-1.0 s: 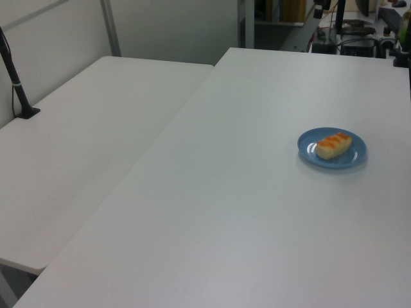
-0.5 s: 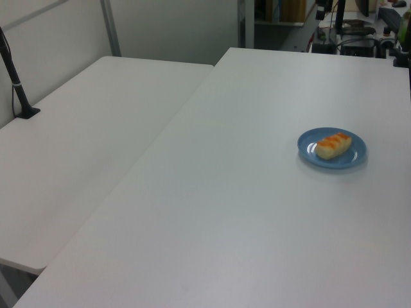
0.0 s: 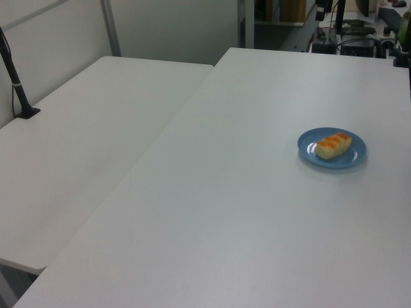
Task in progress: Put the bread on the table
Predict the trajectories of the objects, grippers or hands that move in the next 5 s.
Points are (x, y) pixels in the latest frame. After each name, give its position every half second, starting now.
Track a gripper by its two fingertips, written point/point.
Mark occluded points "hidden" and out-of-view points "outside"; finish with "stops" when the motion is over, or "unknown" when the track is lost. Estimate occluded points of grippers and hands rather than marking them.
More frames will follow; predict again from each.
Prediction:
gripper: (326, 13)/(319, 21) (326, 13)/(320, 22) (328, 17)/(323, 25) (329, 17)/(325, 25) (340, 17)/(340, 25) (351, 35)/(359, 42) (349, 58)/(369, 62) (330, 98)/(352, 106) (329, 118)/(350, 129) (323, 133)/(342, 146) (329, 142)/(337, 147)

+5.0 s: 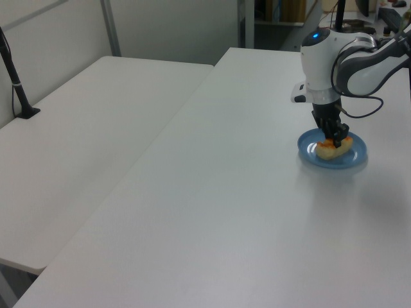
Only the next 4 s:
yellow bread with orange top: (335, 147) (333, 145) (320, 102) (304, 91) (290, 101) (288, 108) stops
gripper: (329, 142)/(337, 147) (331, 142)/(334, 144) (319, 89)/(320, 90) (301, 88)/(301, 90) (290, 101)/(290, 103) (289, 105)/(287, 109) (291, 97)/(286, 109) (297, 68)/(289, 80) (322, 26)/(313, 38)

